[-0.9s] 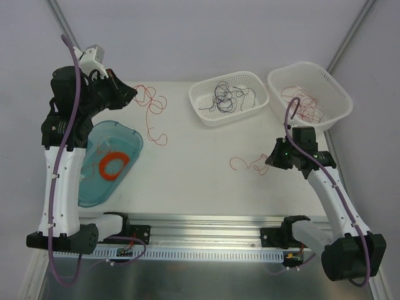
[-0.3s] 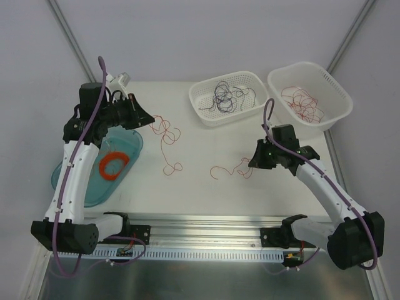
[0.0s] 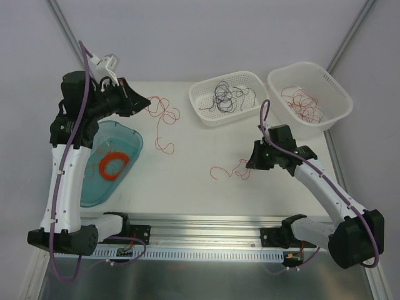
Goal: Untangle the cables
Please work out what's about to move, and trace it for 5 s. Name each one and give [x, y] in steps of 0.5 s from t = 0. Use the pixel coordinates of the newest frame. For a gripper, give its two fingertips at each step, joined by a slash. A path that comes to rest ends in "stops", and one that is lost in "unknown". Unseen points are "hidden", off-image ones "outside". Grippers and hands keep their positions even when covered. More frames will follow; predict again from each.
long orange cable: [163, 121] [131, 91] [108, 117] [101, 147] [99, 151] stops
short orange cable: [232, 169] [231, 169] [230, 170] [228, 171] [218, 166] [209, 165] [203, 171] [196, 159] [150, 122] hidden hidden
robot's left gripper: [150, 100]/[150, 100] [110, 68]/[111, 68] [88, 98]/[89, 97] [87, 130]/[112, 123] [163, 136]/[182, 144] [198, 142]/[206, 161] [207, 155]/[208, 162] [204, 151]/[204, 152] [147, 110]/[148, 111] [87, 128]/[88, 128] [68, 153]/[91, 141]
robot's right gripper: [247, 166]/[247, 166] [246, 166]/[246, 166] [246, 166]/[246, 166] [244, 167]/[244, 167] [233, 156]/[233, 156] [219, 159]/[219, 159] [214, 163]/[214, 163] [213, 167]/[221, 157] [224, 160]/[240, 147] [231, 163]/[248, 151] [242, 172]/[260, 159]

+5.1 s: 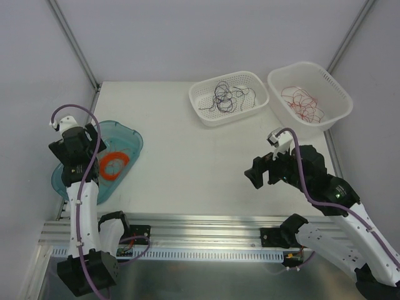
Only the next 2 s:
robot's left gripper: [69, 154]/[93, 141] [91, 152]/[116, 144] [89, 178]/[118, 176] [88, 205]/[116, 205] [90, 211]/[118, 211]
robot's right gripper: [246, 172]/[265, 160] [284, 164]/[310, 167] [334, 172]/[362, 185] [358, 194]/[379, 207] [353, 194]/[371, 206]

